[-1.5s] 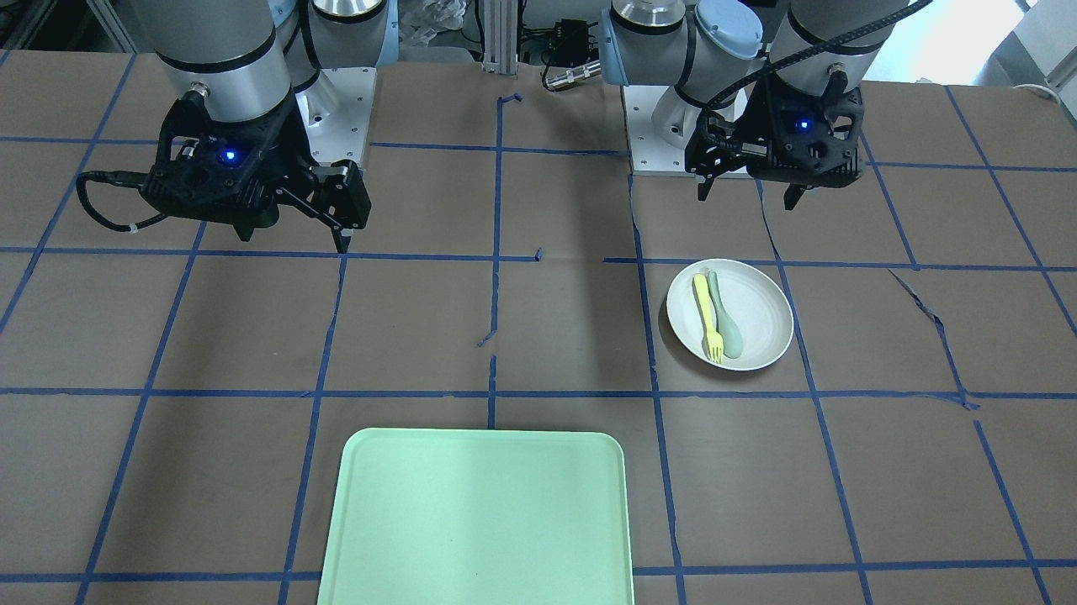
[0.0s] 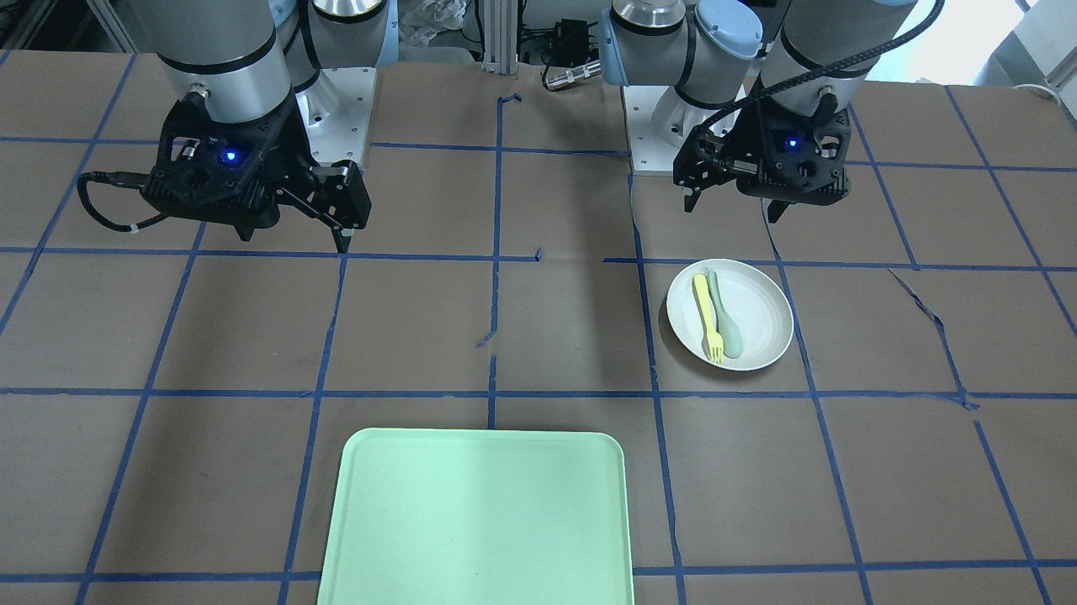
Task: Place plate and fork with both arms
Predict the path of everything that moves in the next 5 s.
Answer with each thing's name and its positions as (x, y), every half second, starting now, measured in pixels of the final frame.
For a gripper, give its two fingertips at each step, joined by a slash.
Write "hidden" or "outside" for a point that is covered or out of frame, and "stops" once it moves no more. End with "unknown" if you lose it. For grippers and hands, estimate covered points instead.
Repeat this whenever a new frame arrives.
white round plate: (730, 314) (730, 314) (730, 314) (730, 314) (730, 314) (730, 314) (730, 314) (730, 314) (731, 316) (733, 328) (735, 339)
yellow plastic fork: (708, 318) (708, 318) (708, 318) (708, 318) (708, 318) (708, 318) (708, 318) (708, 318) (709, 320) (711, 332) (713, 345)
pale green spoon: (725, 316) (725, 316) (725, 316) (725, 316) (725, 316) (725, 316) (725, 316) (725, 316) (726, 318) (728, 329) (730, 341)
robot's left gripper: (765, 218)/(689, 209) (766, 217)/(690, 208) (767, 220)/(692, 212) (817, 233)/(747, 230) (869, 247)/(809, 247) (854, 277)/(802, 276) (829, 293)/(785, 291) (808, 304)/(771, 301) (795, 308)/(761, 306) (778, 311)/(763, 309) (777, 314)/(772, 314)

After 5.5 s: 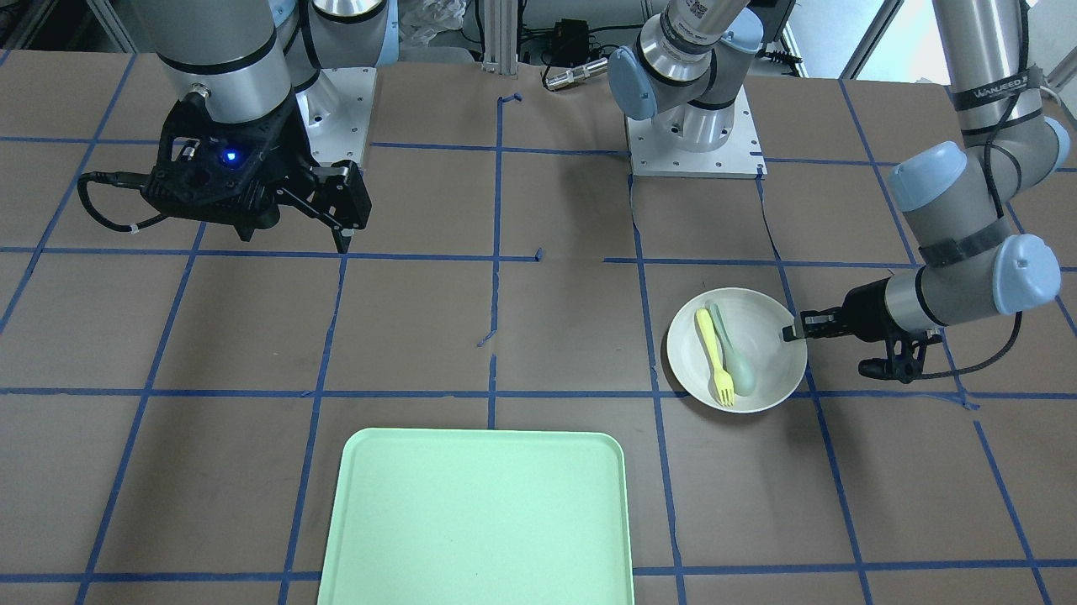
white round plate: (737, 350) (737, 377) (660, 442) (583, 501) (545, 510) (507, 519) (485, 524) stops
yellow plastic fork: (715, 356) (712, 385) (633, 448) (555, 505) (520, 515) (485, 525) (465, 531) stops
pale green spoon: (732, 351) (730, 378) (654, 441) (579, 498) (544, 507) (509, 517) (488, 523) stops
robot's left gripper: (787, 335)/(784, 335) (793, 357)/(791, 357) (752, 420)/(749, 420) (646, 497)/(642, 496) (581, 529)/(577, 528) (561, 524)/(552, 521) (587, 526)/(536, 508) (689, 466)/(619, 447) (791, 341)/(707, 325) (779, 242)/(699, 240) (775, 238)/(696, 238)
robot's right gripper: (342, 245)/(253, 234) (342, 245)/(253, 235) (342, 245)/(253, 235) (342, 245)/(253, 235) (342, 245)/(253, 235) (342, 245)/(253, 235) (342, 246)/(253, 235) (342, 246)/(254, 235) (344, 250)/(256, 240) (366, 291)/(284, 288) (410, 405)/(334, 408)

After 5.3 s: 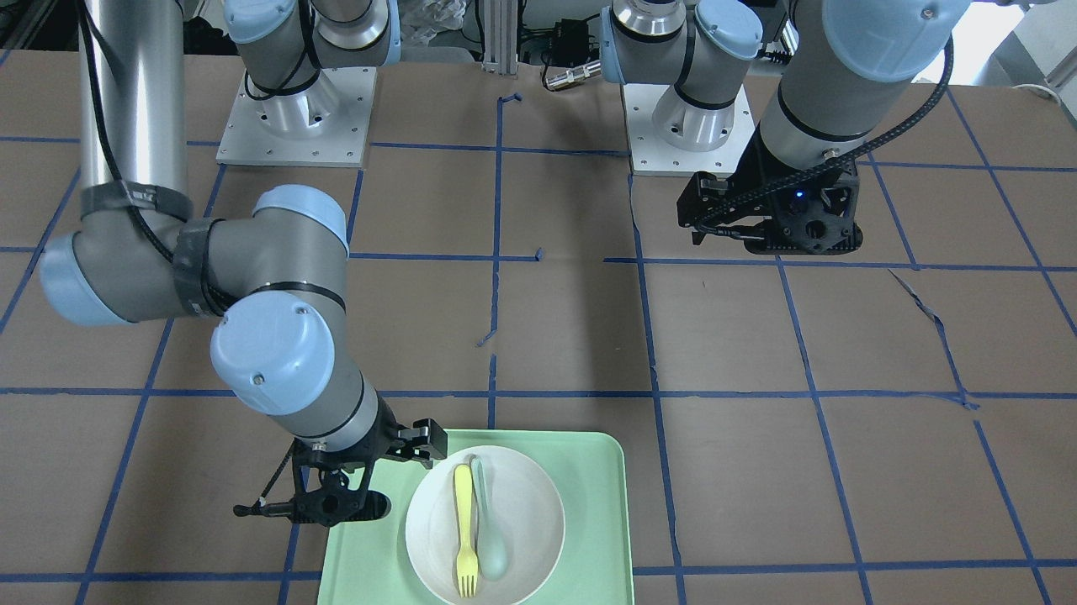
yellow plastic fork: (465, 531) (465, 531) (465, 531) (465, 531) (465, 531) (465, 532) (465, 533) (456, 539) (434, 546) (379, 545) (380, 530)
robot's left gripper: (776, 239)/(698, 240) (774, 247)/(695, 247) (771, 250)/(694, 250) (770, 257)/(692, 256) (768, 258)/(690, 257) (766, 259)/(688, 258) (763, 257)/(684, 255) (762, 266)/(683, 264) (755, 273)/(677, 271) stops
robot's right gripper: (431, 459)/(359, 464) (471, 481)/(405, 496) (486, 487)/(427, 503) (472, 495)/(436, 503) (473, 499)/(439, 506) (473, 500)/(441, 507) (471, 499)/(443, 506) (464, 500)/(449, 505) (442, 508)/(425, 511) (389, 510)/(373, 511) (395, 492)/(380, 493)

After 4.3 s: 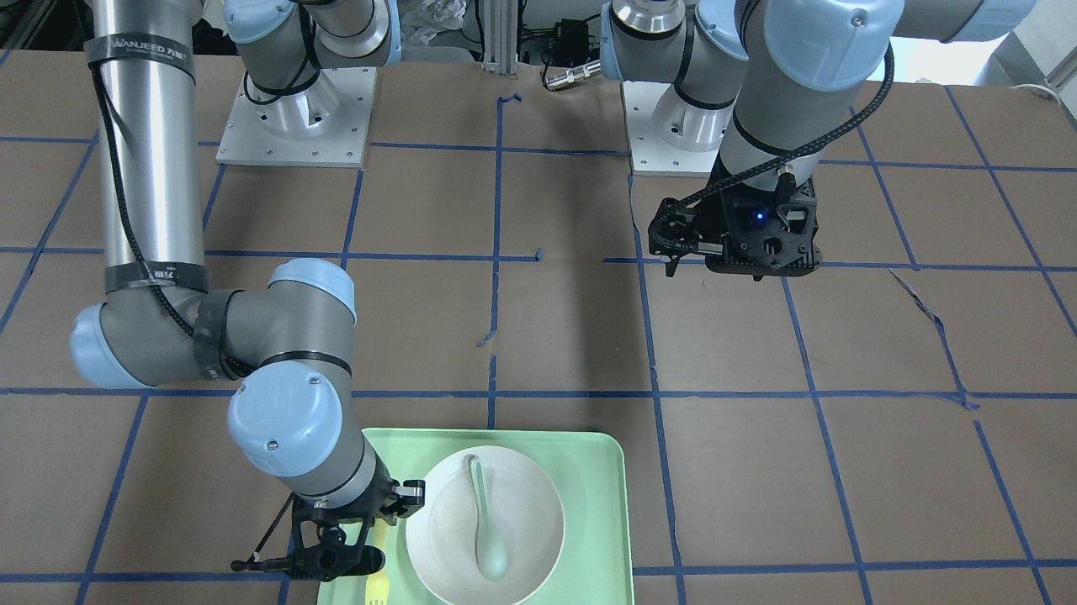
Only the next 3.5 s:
yellow plastic fork: (379, 550) (380, 535) (379, 523) stops
robot's right gripper: (396, 516)/(379, 518) (393, 496)/(378, 497) (395, 490)/(378, 491) (393, 475)/(330, 479) (339, 403)/(257, 407) (285, 298)/(193, 297) (289, 267)/(196, 266) (284, 237)/(190, 235)

